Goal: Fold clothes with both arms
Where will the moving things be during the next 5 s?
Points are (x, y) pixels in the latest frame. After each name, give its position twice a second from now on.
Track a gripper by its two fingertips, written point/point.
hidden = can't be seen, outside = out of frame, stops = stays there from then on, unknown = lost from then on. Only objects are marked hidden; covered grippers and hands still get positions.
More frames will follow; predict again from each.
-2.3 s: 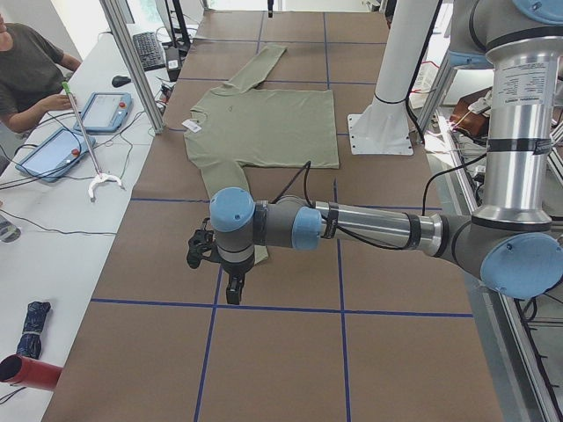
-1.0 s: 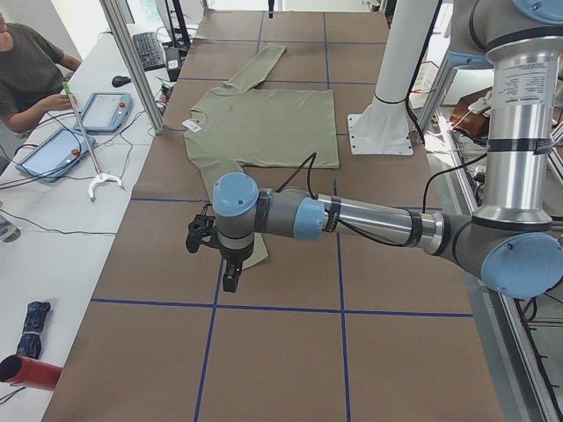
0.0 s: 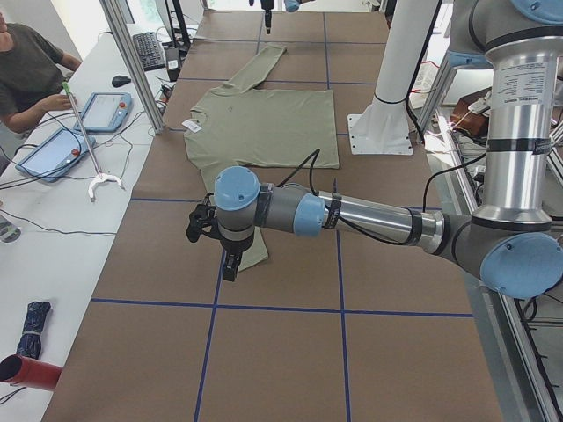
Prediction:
robot's left gripper: (232, 275)/(242, 245) (231, 270)/(241, 240) (230, 269)/(240, 239) (230, 269)/(240, 238) (229, 268)/(239, 238) (229, 265)/(239, 235) stops
robot's right gripper: (269, 36)/(270, 30) (267, 45)/(269, 39) (268, 47)/(271, 42) (270, 47)/(272, 43) (271, 46)/(271, 46) (268, 44)/(268, 44) (263, 49)/(263, 49) (248, 81)/(248, 81) (245, 115)/(245, 115) (245, 137)/(246, 137) (239, 140)/(246, 137)

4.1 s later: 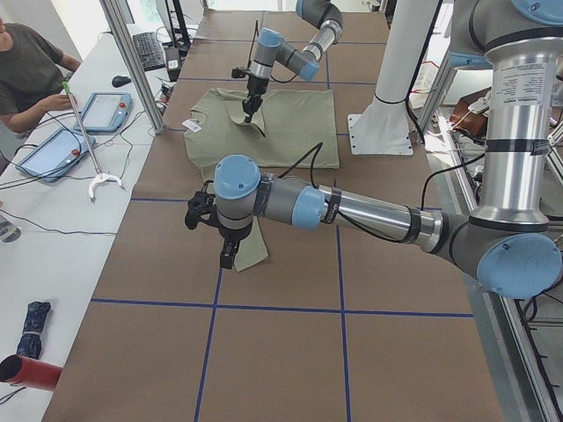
robot's left gripper: (229, 263)/(239, 233) (228, 263)/(238, 233) (228, 263)/(238, 235) (237, 269)/(241, 243) (234, 267)/(238, 243) (238, 272)/(241, 250) (238, 273)/(241, 255) (238, 273)/(241, 258) (239, 273)/(242, 258) (240, 273)/(242, 259) (241, 261)/(241, 260)
robot's right gripper: (246, 123)/(247, 123) (244, 139)/(245, 139) (237, 137)/(246, 134) (236, 105)/(247, 103) (241, 66)/(251, 65) (243, 62)/(253, 61) stops

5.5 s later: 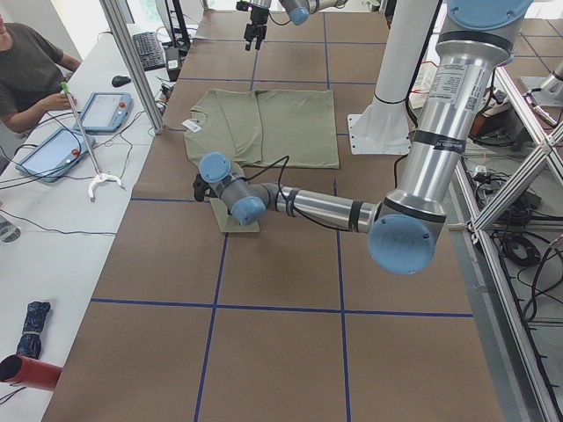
olive green long-sleeve shirt: (257, 139) (258, 135) (260, 130) stops
robot's left gripper: (238, 202)/(238, 202) (235, 122)/(235, 122) (239, 87)/(239, 87) (251, 81)/(251, 81) (253, 76)/(253, 75) (252, 76)/(252, 67) (254, 83)/(252, 64) (262, 107)/(263, 88) (270, 124)/(271, 106) (272, 129)/(272, 110) (272, 129)/(272, 110)
robot's right gripper: (248, 52)/(256, 51) (250, 37)/(257, 35) (253, 28)/(259, 25) (255, 24)/(260, 21) (256, 24)/(261, 21) (256, 24)/(261, 21) (258, 37)/(263, 33) (278, 72)/(285, 68) (312, 90)/(319, 85) (325, 94)/(332, 88) (326, 94)/(332, 89)

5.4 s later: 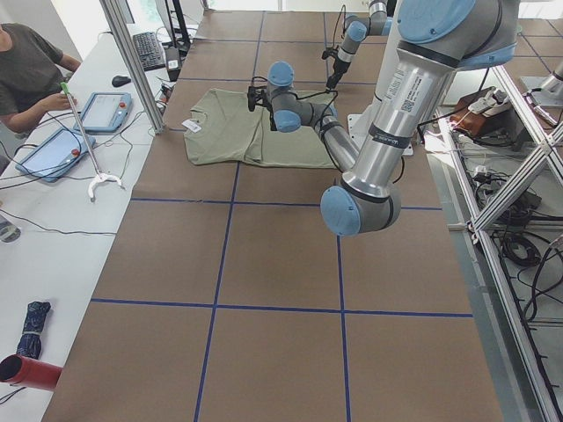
robot's left gripper: (272, 129)/(272, 110) (272, 129)/(272, 110) (272, 128)/(272, 109) (279, 127)/(276, 108) (304, 139)/(299, 122) (328, 158)/(322, 143) (333, 166)/(327, 153) (337, 170)/(331, 158) (338, 170)/(334, 162) (337, 161)/(337, 160) (347, 154)/(347, 154)
robot's right gripper: (327, 94)/(332, 89) (327, 94)/(332, 90) (328, 94)/(330, 92) (330, 93)/(331, 93) (331, 90)/(331, 90) (331, 89)/(331, 89) (331, 89)/(331, 89) (331, 89)/(331, 89) (331, 89)/(331, 89) (331, 89)/(331, 89) (340, 85)/(340, 85)

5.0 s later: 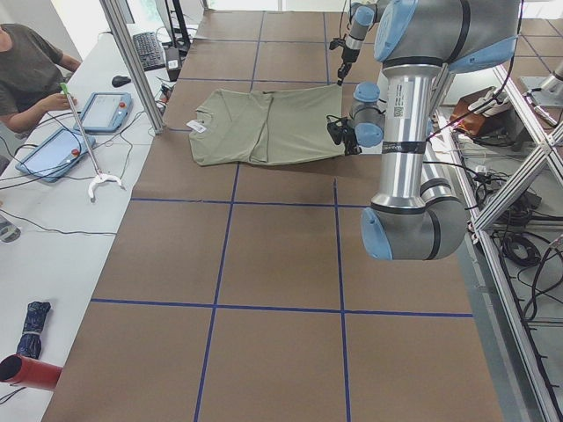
olive green long-sleeve shirt: (267, 126) (264, 125) (260, 125) (255, 125) (247, 126) (243, 126) stops
robot's left gripper: (346, 155)/(345, 155) (352, 141)/(351, 140) (308, 130)/(307, 129) (255, 142)/(255, 141) (221, 155)/(221, 154) (211, 164)/(210, 163) (210, 163)/(210, 162) (210, 164)/(209, 156) (213, 157)/(211, 145) (219, 156)/(217, 144) (219, 157)/(217, 144)
robot's right gripper: (338, 86)/(339, 86) (345, 74)/(345, 74) (317, 66)/(318, 66) (273, 72)/(273, 72) (244, 79)/(244, 79) (232, 86)/(232, 86) (227, 87)/(227, 87) (225, 86)/(225, 86) (233, 84)/(239, 77) (262, 86)/(272, 80) (275, 93)/(284, 88)

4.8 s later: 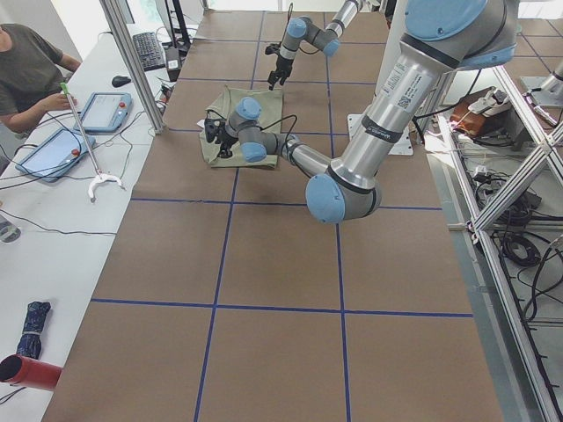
olive green long-sleeve shirt: (242, 127) (242, 126) (242, 126) (255, 122) (280, 114) (304, 107) (304, 107) (304, 107) (304, 107) (302, 109) (299, 110)
robot's left gripper: (219, 157)/(217, 144) (219, 157)/(217, 145) (219, 160)/(217, 148) (220, 154)/(219, 141) (240, 146)/(238, 130) (266, 131)/(262, 114) (284, 135)/(277, 120) (296, 146)/(290, 133) (294, 147)/(289, 136) (293, 148)/(289, 140) (286, 147)/(285, 147)
robot's right gripper: (271, 91)/(281, 87) (278, 94)/(285, 90) (281, 93)/(282, 92) (291, 82)/(291, 82) (330, 77)/(330, 77) (368, 81)/(370, 78) (355, 82)/(362, 73) (306, 82)/(316, 77) (286, 81)/(296, 78) stops

